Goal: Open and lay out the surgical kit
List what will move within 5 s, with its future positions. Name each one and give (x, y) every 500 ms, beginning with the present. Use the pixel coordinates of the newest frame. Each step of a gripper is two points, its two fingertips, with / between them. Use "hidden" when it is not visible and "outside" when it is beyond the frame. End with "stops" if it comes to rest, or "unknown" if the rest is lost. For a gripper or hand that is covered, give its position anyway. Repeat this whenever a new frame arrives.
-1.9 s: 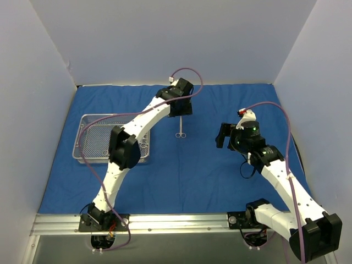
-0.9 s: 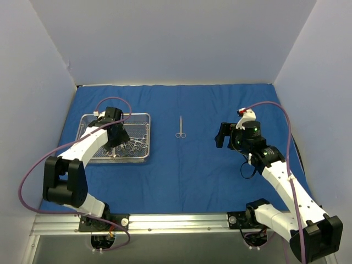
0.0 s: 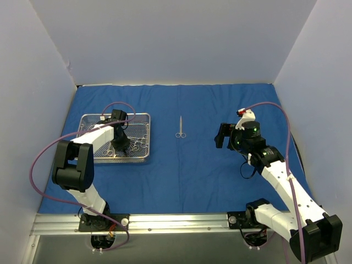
small steel scissors: (124, 145) (124, 145) (124, 145) (124, 145) (129, 140) (153, 123) (184, 118) (191, 127) stops
left gripper: (121, 153)/(128, 152) (122, 153)/(127, 152) (123, 153)/(126, 152) (124, 152)/(126, 152) (129, 146)/(131, 145) (152, 128)/(155, 128) (183, 123)/(185, 123) (190, 132)/(192, 132) stops

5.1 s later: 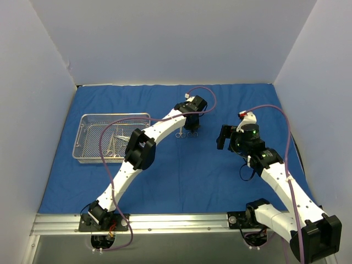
steel ring-handled forceps: (129, 142) (129, 142) (129, 142) (129, 142) (129, 142) (129, 142) (127, 141) (122, 139) (117, 134) (130, 135) (140, 136)
left gripper: (191, 132)/(194, 132) (188, 128)/(197, 127) (173, 118)/(187, 116) (150, 122)/(163, 117) (131, 139)/(141, 134) (126, 145)/(132, 141) (126, 144)/(129, 142) (121, 142)/(124, 141) (117, 137)/(119, 136) (129, 137)/(132, 136) (139, 139)/(142, 138)
right gripper: (219, 149)/(232, 151) (220, 149)/(232, 151) (221, 149)/(233, 151) (221, 149)/(233, 151) (221, 149)/(233, 152) (221, 149)/(233, 152) (221, 149)/(233, 152) (218, 149)/(230, 151) (211, 148)/(224, 149) (171, 136)/(182, 142) (151, 140)/(162, 144)

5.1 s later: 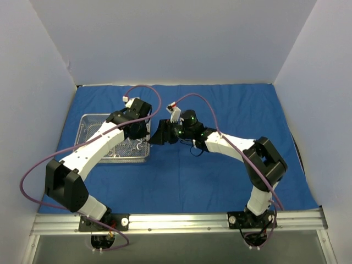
steel ring-handled forceps: (142, 136) (143, 136) (144, 135) (156, 129) (199, 119) (210, 126) stops
left gripper: (141, 139)/(143, 139) (142, 140)/(144, 139) (139, 139)/(147, 137) (130, 136)/(146, 131) (112, 137)/(129, 130) (107, 141)/(125, 136) stops
right gripper: (149, 141)/(159, 145) (145, 141)/(152, 144) (148, 142)/(148, 143) (158, 138)/(159, 140) (199, 129)/(200, 130) (211, 133)/(211, 134) (211, 132)/(211, 133) (211, 132)/(211, 133) (211, 131)/(213, 134) (212, 130)/(218, 134) (214, 128)/(225, 131)

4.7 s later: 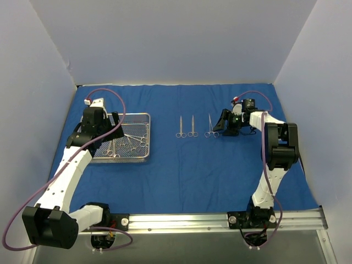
steel ring-handled forceps: (136, 138) (136, 138) (136, 138) (136, 138) (136, 138) (136, 138) (136, 139) (134, 138) (127, 124) (133, 128) (143, 131)
left gripper: (106, 141)/(123, 136) (108, 141)/(125, 135) (114, 137)/(129, 128) (124, 134)/(137, 122) (130, 137)/(139, 129) (132, 139)/(137, 135) (133, 139)/(135, 138) (132, 139)/(134, 138) (126, 125)/(128, 124) (131, 127)/(134, 126) (142, 131)/(144, 130)
right gripper: (213, 130)/(223, 135) (215, 126)/(226, 127) (224, 134)/(236, 137) (224, 136)/(235, 140) (223, 136)/(235, 140) (223, 137)/(234, 140) (222, 137)/(233, 140) (221, 137)/(232, 140) (208, 138)/(220, 140) (168, 133)/(179, 139) (153, 136)/(164, 141)

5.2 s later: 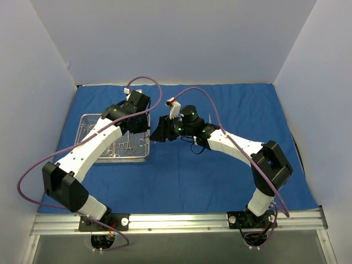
steel ring-handled forceps: (146, 132) (147, 131) (147, 131) (162, 124) (211, 117) (223, 122) (225, 124) stops
left gripper: (145, 133)/(147, 131) (146, 132)/(149, 131) (141, 133)/(149, 129) (134, 132)/(150, 128) (118, 135)/(135, 130) (114, 146)/(131, 143) stops
right gripper: (150, 138)/(160, 142) (149, 138)/(153, 140) (149, 137)/(149, 139) (165, 133)/(165, 134) (211, 126)/(211, 127) (224, 129)/(224, 130) (227, 130)/(228, 132) (227, 131)/(228, 132) (230, 131)/(230, 132) stops

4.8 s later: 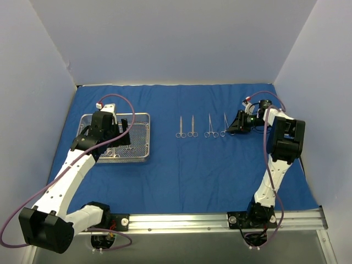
small steel clamp: (129, 143) (129, 143) (129, 143) (129, 143) (129, 143) (129, 143) (129, 143) (129, 143) (128, 142) (129, 131) (159, 135)
left gripper: (113, 146)/(130, 144) (113, 146)/(130, 144) (113, 146)/(130, 144) (113, 146)/(130, 144) (113, 145)/(129, 143) (117, 142)/(131, 139) (123, 145)/(131, 144) (126, 147)/(130, 146) (127, 146)/(129, 146) (128, 134)/(130, 134) (158, 138)/(160, 138)
right gripper: (227, 130)/(230, 133) (232, 129)/(238, 132) (227, 122)/(237, 123) (220, 125)/(230, 126) (226, 120)/(236, 122) (230, 128)/(241, 131) (231, 132)/(242, 135) stops

